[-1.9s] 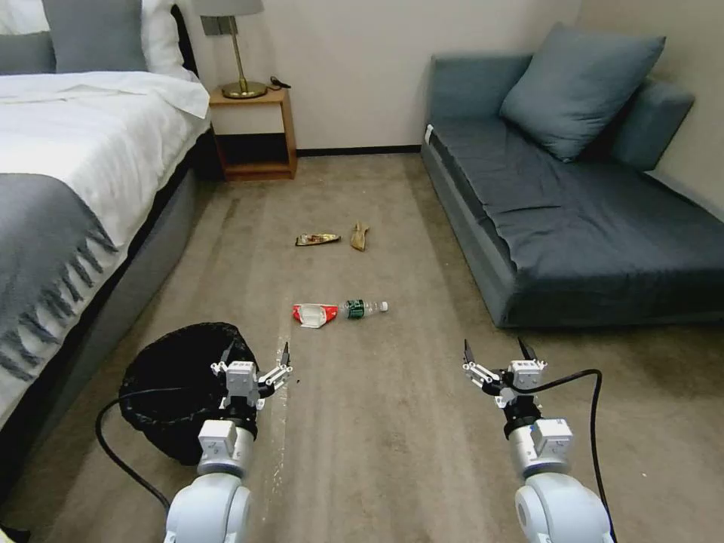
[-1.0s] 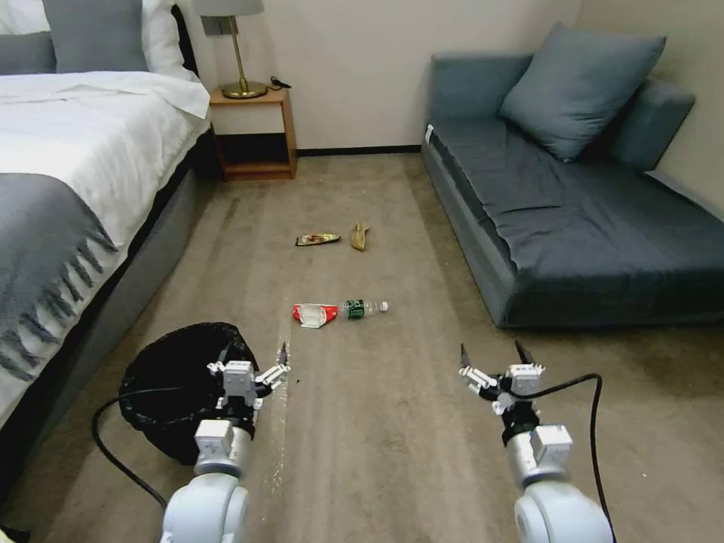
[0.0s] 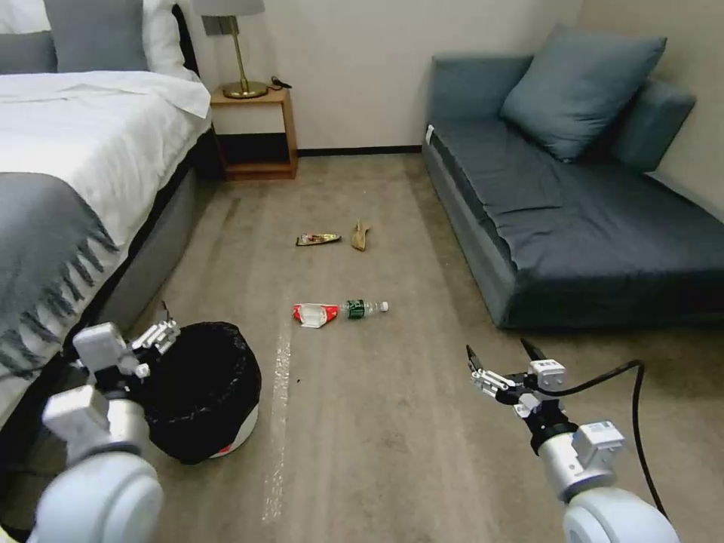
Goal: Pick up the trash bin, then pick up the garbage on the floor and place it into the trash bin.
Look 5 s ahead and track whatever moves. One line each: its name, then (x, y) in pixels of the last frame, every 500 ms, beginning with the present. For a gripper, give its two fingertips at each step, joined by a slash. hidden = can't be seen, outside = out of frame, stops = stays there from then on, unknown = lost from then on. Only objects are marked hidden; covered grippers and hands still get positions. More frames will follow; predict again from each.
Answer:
trash bin with black liner: (192, 393) (192, 393) (192, 393) (193, 393) (195, 393) (195, 394) (192, 397) (136, 382) (116, 370) stops
robot's left gripper: (94, 324)/(163, 304) (84, 345)/(148, 326) (90, 414)/(148, 386) (122, 424)/(171, 394) (144, 428)/(178, 402) (150, 424)/(163, 414) (139, 412)/(142, 410) (65, 387)/(67, 385) (42, 367)/(45, 366) (44, 367)/(47, 366) (47, 372)/(50, 371)
robot's right gripper: (523, 342)/(469, 348) (520, 344)/(466, 350) (521, 335)/(467, 342) (529, 335)/(475, 341) (525, 337)/(471, 343) (518, 340)/(465, 347) (515, 341)/(462, 347) (506, 336)/(455, 340) (496, 335)/(447, 338) stops

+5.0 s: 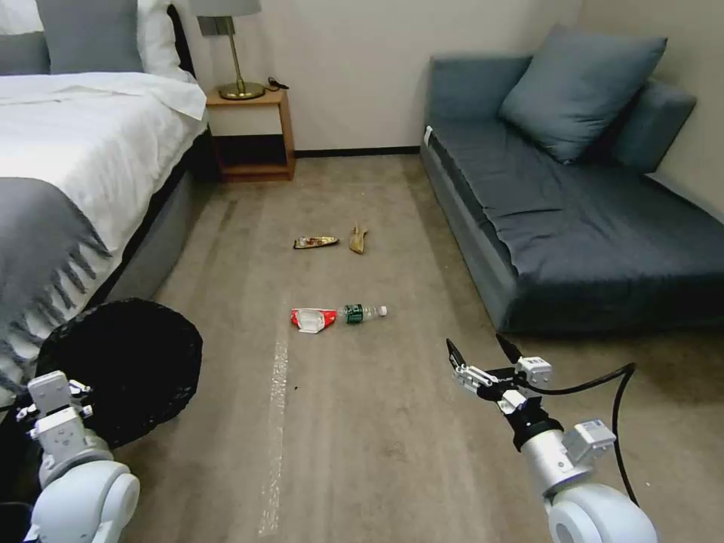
trash bin with black liner: (119, 372) (118, 373) (121, 376) (121, 378) (121, 380) (117, 376) (117, 379) (119, 384) (119, 384) (101, 402) (97, 410)
red and white wrapper: (313, 319) (312, 327) (310, 338) (308, 356) (305, 374) (303, 394) (298, 417) (296, 441) (294, 450) stops
plastic bottle with green label: (361, 313) (361, 321) (361, 333) (361, 350) (361, 367) (361, 387) (360, 410) (361, 434) (360, 442) stops
gold snack wrapper: (316, 242) (315, 248) (312, 255) (311, 264) (310, 274) (308, 285) (305, 298) (303, 311) stops
robot's left gripper: (47, 372)/(50, 371) (47, 372)/(50, 371) (52, 375)/(54, 374) (53, 378)/(56, 377) (52, 378)/(54, 377) (48, 375)/(51, 374) (49, 380)/(51, 379) (50, 383)/(52, 382) (51, 380)/(53, 379) (38, 402)/(40, 401) (33, 413)/(36, 412)
robot's right gripper: (498, 338)/(450, 342) (497, 341)/(448, 346) (499, 345)/(450, 350) (499, 348)/(450, 353) (497, 350)/(448, 356) (491, 351)/(443, 357) (487, 355)/(439, 363) (479, 355)/(431, 365) (466, 337)/(424, 358) (424, 330)/(395, 356) (336, 348)/(317, 383)

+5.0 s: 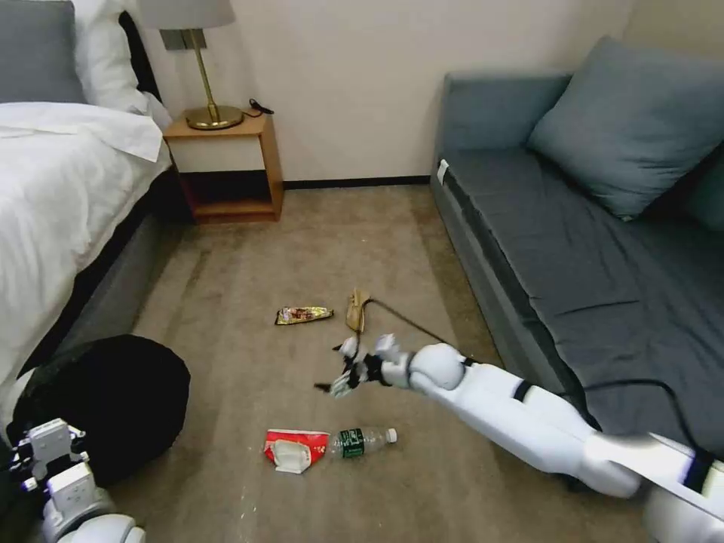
trash bin with black liner: (97, 410) (110, 393) (105, 403) (103, 410) (103, 414) (105, 416) (128, 404) (150, 393) (190, 390) (192, 394) (194, 397)
red and white wrapper: (294, 450) (294, 450) (294, 450) (293, 450) (295, 438) (297, 422) (240, 402) (183, 381) (190, 391) (191, 383) (198, 388)
robot's left gripper: (33, 413)/(36, 412) (45, 395)/(48, 394) (41, 405)/(44, 404) (39, 415)/(42, 413) (40, 418)/(43, 416) (45, 421)/(47, 420) (57, 406)/(60, 405) (90, 397)/(92, 396) (127, 390)/(129, 389) (134, 395)/(137, 394) (134, 395)/(137, 394)
robot's right gripper: (336, 348)/(317, 383) (293, 411)/(280, 454) (287, 423)/(276, 466) (292, 433)/(286, 462) (293, 439)/(292, 444) (293, 419)/(293, 420) (265, 354)/(265, 355) (180, 377)/(180, 377) (187, 389)/(187, 389) (194, 373)/(184, 385) (224, 357)/(199, 391)

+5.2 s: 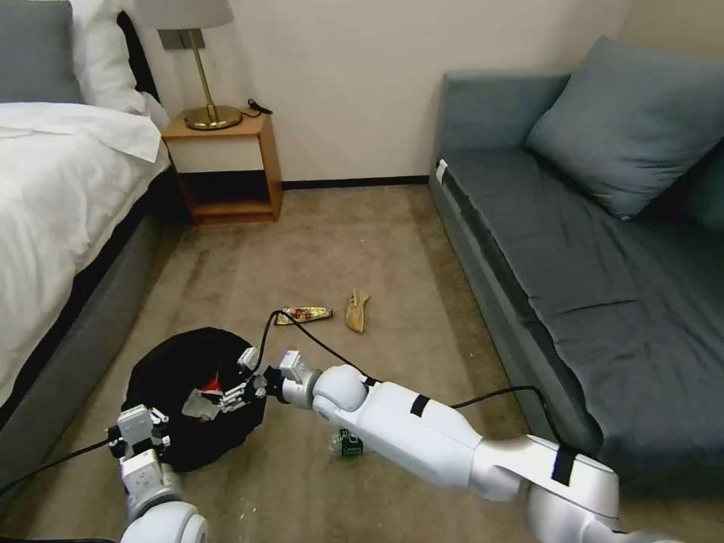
plastic bottle with green label: (360, 442) (360, 442) (360, 442) (360, 442) (359, 434) (342, 417) (304, 377) (233, 361) (198, 385) (209, 387) (197, 407)
robot's left gripper: (136, 396)/(138, 395) (122, 398)/(125, 397) (131, 397)/(133, 396) (130, 401)/(132, 400) (128, 407)/(130, 406) (128, 407)/(130, 406) (135, 411)/(137, 410) (135, 408)/(137, 407) (136, 399)/(138, 398) (147, 400)/(149, 399) (138, 406)/(140, 405)
robot's right gripper: (232, 355)/(204, 394) (297, 378)/(277, 419) (338, 414)/(331, 459) (359, 412)/(353, 454) (355, 416)/(351, 446) (345, 420)/(343, 431) (300, 370)/(295, 380) (193, 362)/(183, 370) (192, 378)/(183, 387) (208, 374)/(193, 390) (216, 366)/(186, 403)

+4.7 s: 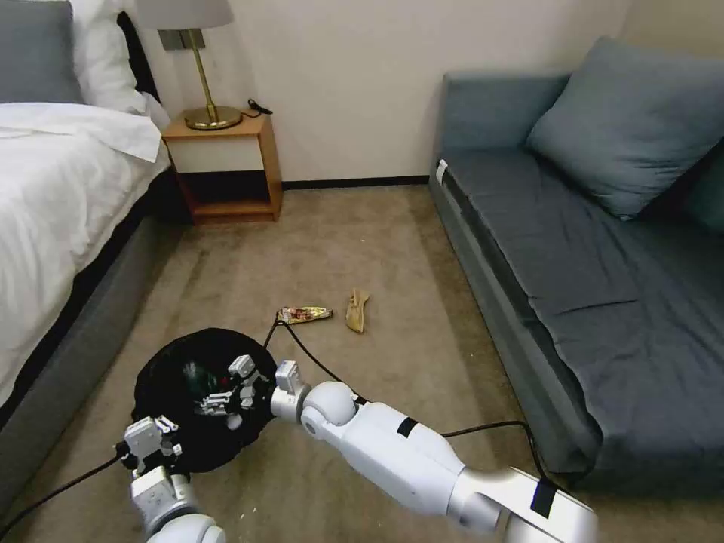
trash bin with black liner: (206, 399) (195, 404) (184, 403) stops
red and white wrapper: (214, 399) (204, 402) (195, 400) stops
plastic bottle with green label: (208, 391) (189, 417) (180, 419) stops
gold snack wrapper: (302, 316) (302, 316) (302, 316) (302, 316) (302, 316) (302, 316) (302, 321) (301, 334) (299, 348) (297, 362) (294, 383)
robot's left gripper: (144, 403)/(146, 402) (133, 409)/(135, 408) (120, 409)/(122, 408) (116, 407)/(118, 406) (115, 405)/(118, 404) (115, 405)/(118, 404) (119, 407)/(121, 405) stops
robot's right gripper: (208, 370)/(186, 395) (220, 361)/(188, 399) (254, 321)/(221, 350) (328, 308)/(295, 326) (353, 311)/(321, 329) (351, 310)/(319, 328) (352, 311)/(319, 329) (351, 314)/(319, 332) stops

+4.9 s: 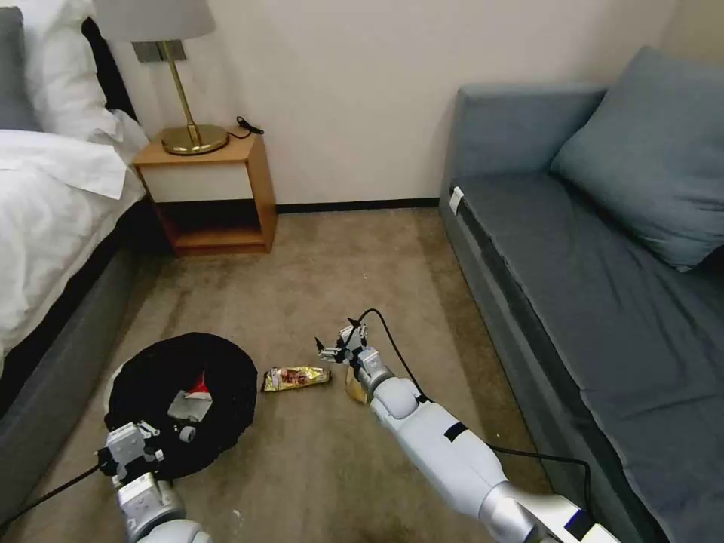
trash bin with black liner: (181, 405) (180, 403) (176, 399) stops
gold snack wrapper: (295, 378) (291, 403) (288, 423) (287, 430) (287, 430) (287, 430) (287, 430) (288, 430) (290, 424) (291, 398) (265, 358)
robot's left gripper: (123, 408)/(125, 407) (121, 408)/(123, 407) (120, 408)/(122, 407) (113, 404)/(115, 403) (111, 399)/(113, 398) (105, 403)/(107, 402) (104, 412)/(106, 411) stops
robot's right gripper: (349, 316)/(317, 335) (347, 319)/(315, 339) (346, 322)/(315, 342) (337, 331)/(309, 358) (310, 370)/(295, 404) (332, 400)/(321, 435) (316, 400)/(305, 437) (310, 413)/(302, 448) (318, 419)/(315, 432) (321, 425)/(321, 426) (308, 407)/(308, 408)

